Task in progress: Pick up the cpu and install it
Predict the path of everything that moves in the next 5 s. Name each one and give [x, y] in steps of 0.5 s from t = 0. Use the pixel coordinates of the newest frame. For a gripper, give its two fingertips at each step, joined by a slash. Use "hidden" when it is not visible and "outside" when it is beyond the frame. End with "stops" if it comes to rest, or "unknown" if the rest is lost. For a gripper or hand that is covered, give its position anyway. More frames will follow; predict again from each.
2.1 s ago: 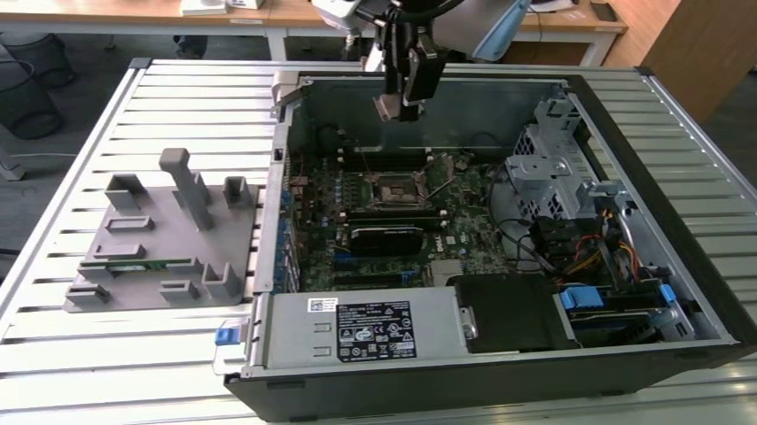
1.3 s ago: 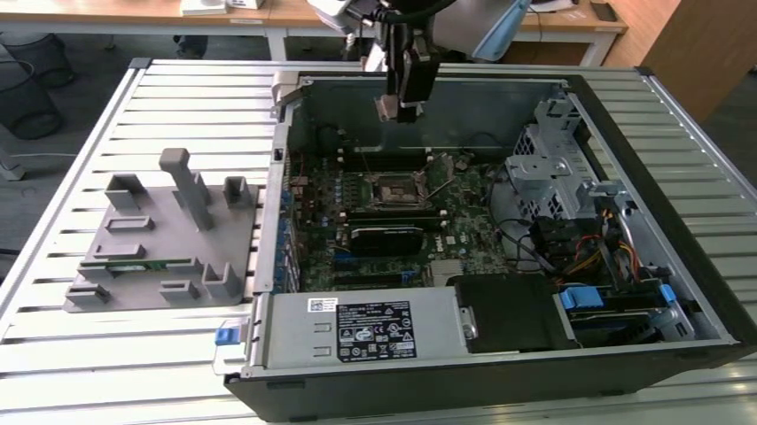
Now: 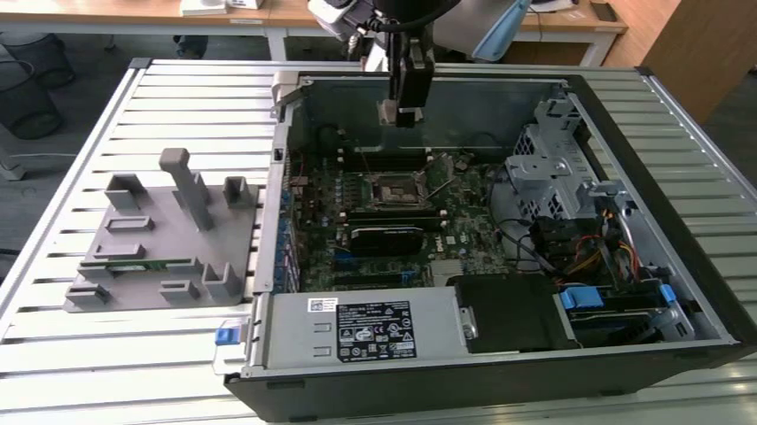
square silver CPU: [400, 111] [402, 113] [404, 115] [405, 117] [406, 120] [408, 123] [409, 126] [409, 132] [410, 138] [410, 142] [410, 145]
gripper: [403, 124]/[398, 101] [405, 127]/[400, 104] [407, 126]/[403, 103] [407, 128]/[403, 106] [407, 133]/[403, 111] [411, 136]/[406, 113] [413, 139]/[408, 117] [412, 145]/[407, 122] [413, 150]/[407, 127] [413, 155]/[407, 132] [412, 158]/[407, 136]

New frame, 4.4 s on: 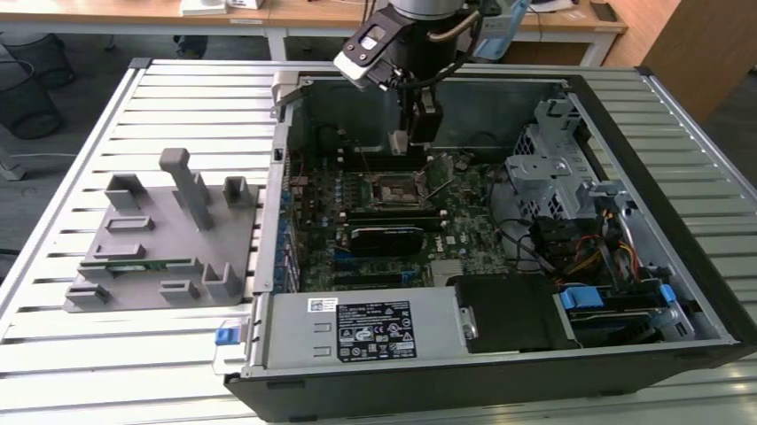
square silver CPU: [410, 142] [410, 145] [409, 148] [409, 151] [408, 154] [408, 157] [407, 161] [406, 164] [406, 168] stops
gripper: [413, 154]/[408, 131] [412, 157]/[407, 135] [411, 160]/[406, 138] [410, 162]/[405, 141] [410, 167]/[405, 145] [409, 171]/[404, 149] [408, 174]/[403, 153] [408, 178]/[403, 157] [407, 181]/[402, 160] stops

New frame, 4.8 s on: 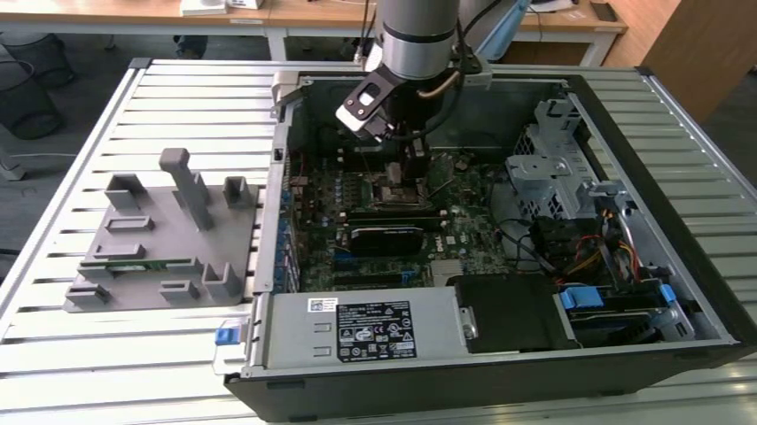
square silver CPU: [405, 172] [404, 174] [404, 176] [403, 177] [402, 179] [401, 180] [400, 182] stops
gripper: [407, 185]/[402, 164] [406, 187]/[402, 166] [406, 189]/[401, 167] [405, 191]/[401, 169] [404, 191]/[400, 170] [402, 193]/[398, 172] [402, 194]/[398, 173] stops

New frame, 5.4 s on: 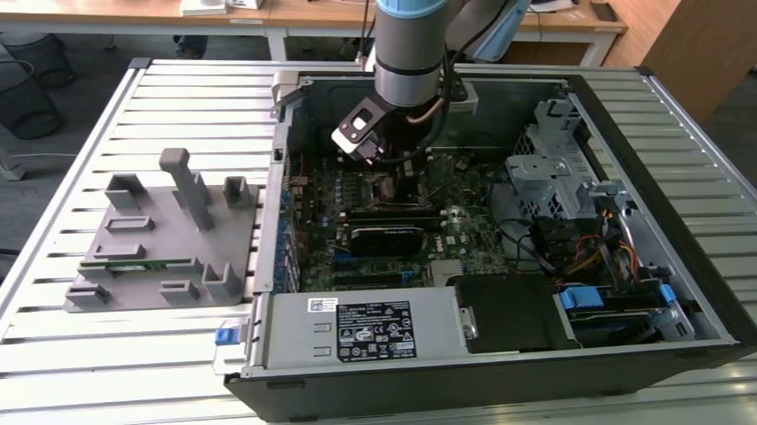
gripper: [399, 200]/[396, 179] [399, 200]/[395, 180] [399, 201]/[395, 180] [399, 201]/[395, 180] [399, 201]/[395, 180] [399, 202]/[395, 178] [399, 200]/[395, 176] [399, 194]/[396, 176] [398, 187]/[397, 180] [398, 182]/[398, 182] [398, 181]/[398, 180]

